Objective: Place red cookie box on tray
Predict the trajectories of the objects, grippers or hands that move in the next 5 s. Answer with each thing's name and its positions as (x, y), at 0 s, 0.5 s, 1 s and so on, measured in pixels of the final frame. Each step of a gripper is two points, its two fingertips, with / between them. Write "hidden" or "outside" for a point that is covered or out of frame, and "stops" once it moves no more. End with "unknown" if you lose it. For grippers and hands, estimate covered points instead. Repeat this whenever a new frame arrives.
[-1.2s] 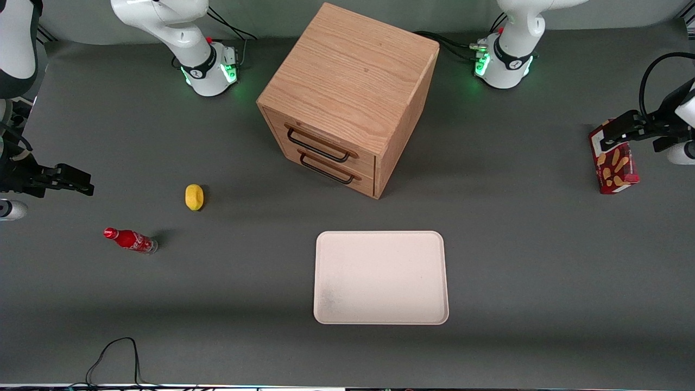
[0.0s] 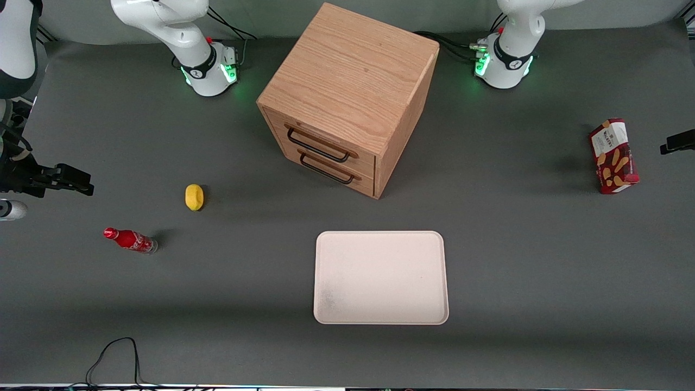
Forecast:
red cookie box: (614, 156) (614, 156) (614, 156) (616, 156) (633, 166) (626, 185) (561, 214) (488, 254) (445, 279) (436, 278) (433, 276)
gripper: (663, 151)/outside (626, 151)/(658, 151) (603, 150)/(633, 151) (609, 150)/(614, 151) (633, 157)/(634, 158) (632, 180)/(633, 181) (563, 204)/(565, 205) (468, 250)/(470, 250) (440, 278)/(442, 278) (433, 271)/(434, 271) (437, 279)/(463, 277)

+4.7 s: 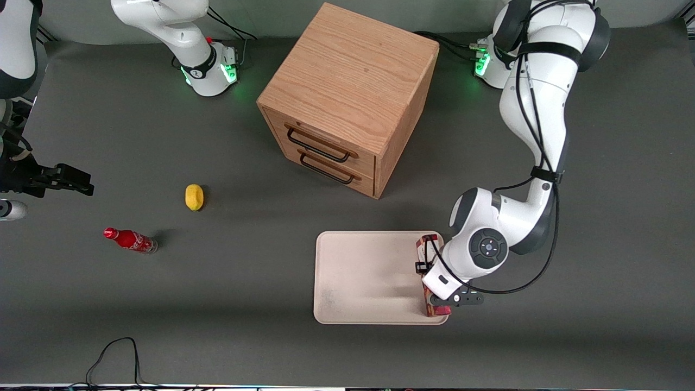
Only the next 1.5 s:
gripper: (426, 271)/(438, 271) (471, 271)/(507, 268) (554, 197)/(596, 193) (601, 134)/(651, 133)

